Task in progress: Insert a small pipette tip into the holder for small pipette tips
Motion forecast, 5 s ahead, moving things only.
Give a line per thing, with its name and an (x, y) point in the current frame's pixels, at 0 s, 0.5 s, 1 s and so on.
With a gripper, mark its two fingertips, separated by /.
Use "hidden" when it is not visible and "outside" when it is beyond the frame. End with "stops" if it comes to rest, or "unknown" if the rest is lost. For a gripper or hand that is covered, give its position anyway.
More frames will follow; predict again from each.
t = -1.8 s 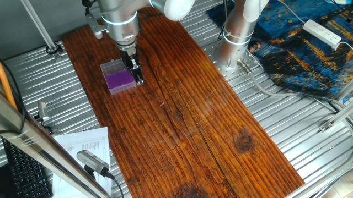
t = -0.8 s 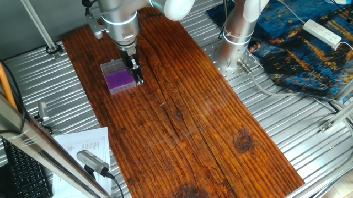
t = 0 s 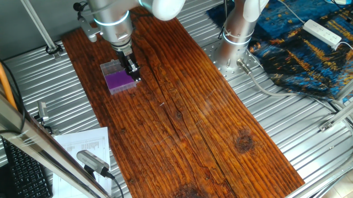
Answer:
gripper: (136, 82)/(129, 72) (134, 78)/(132, 76) stops

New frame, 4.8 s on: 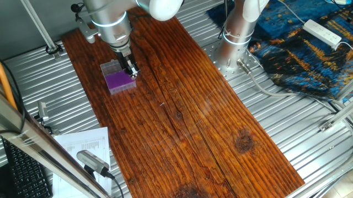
gripper: (133, 78)/(133, 78) (133, 79)/(133, 79) (138, 84)/(138, 84) (145, 91)/(145, 91) (145, 94)/(145, 94) (146, 94)/(146, 94) (146, 95)/(146, 95) (146, 95)/(146, 95) (148, 95)/(148, 95) (155, 97)/(155, 97) (157, 97)/(157, 97)

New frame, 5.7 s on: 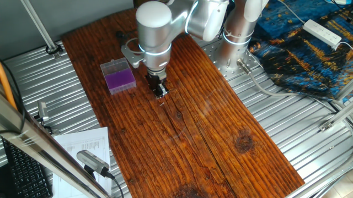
gripper: (157, 97)/(157, 97) (161, 103)/(158, 99) (163, 106)/(158, 100) (163, 105)/(161, 102) (164, 104)/(161, 101) (164, 105)/(161, 102) (164, 102)/(162, 100) (163, 102)/(163, 101) (164, 104)/(162, 101) stops

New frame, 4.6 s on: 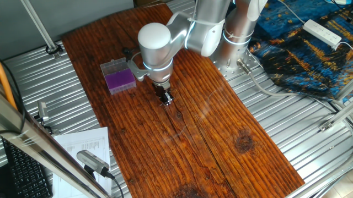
small clear pipette tip: (162, 104) (162, 104) (162, 104) (162, 104) (162, 104) (162, 104) (162, 104) (162, 104) (153, 105) (138, 107) (132, 108)

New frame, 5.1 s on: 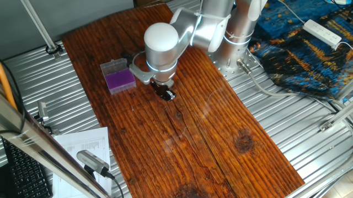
gripper: (163, 99)/(163, 99) (163, 99)/(163, 99) (163, 99)/(163, 99) (159, 97)/(159, 97) (158, 97)/(158, 97) (157, 96)/(157, 96) (154, 95)/(154, 95) stops

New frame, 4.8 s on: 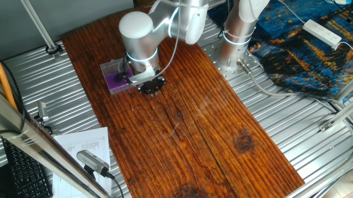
gripper: (156, 94)/(152, 96) (151, 94)/(151, 95) (150, 94)/(150, 95) (150, 95)/(150, 95) (146, 96)/(143, 98) (137, 100)/(133, 102) (135, 101)/(131, 103) (132, 103)/(132, 103) (130, 105)/(127, 108) (131, 106)/(127, 108) (133, 109)/(128, 111)

